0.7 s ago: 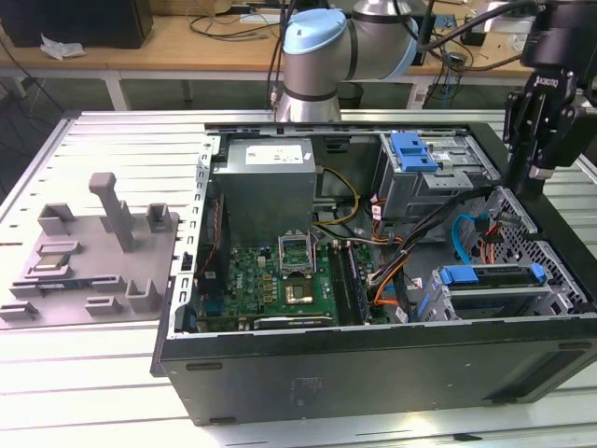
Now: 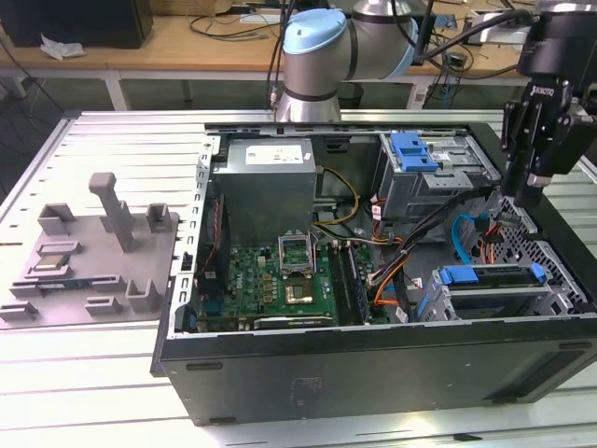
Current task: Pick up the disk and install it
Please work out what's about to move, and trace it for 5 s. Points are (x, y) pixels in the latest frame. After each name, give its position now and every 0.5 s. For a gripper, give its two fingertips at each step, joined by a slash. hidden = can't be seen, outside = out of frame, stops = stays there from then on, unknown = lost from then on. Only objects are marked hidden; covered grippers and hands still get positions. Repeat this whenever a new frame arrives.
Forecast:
gripper: (513, 196)/(526, 206) (510, 198)/(522, 208) (506, 201)/(516, 211) (507, 202)/(517, 210) (506, 203)/(515, 211) (505, 204)/(515, 212) (505, 205)/(515, 213) (507, 207)/(518, 215) (506, 210)/(517, 218) stops

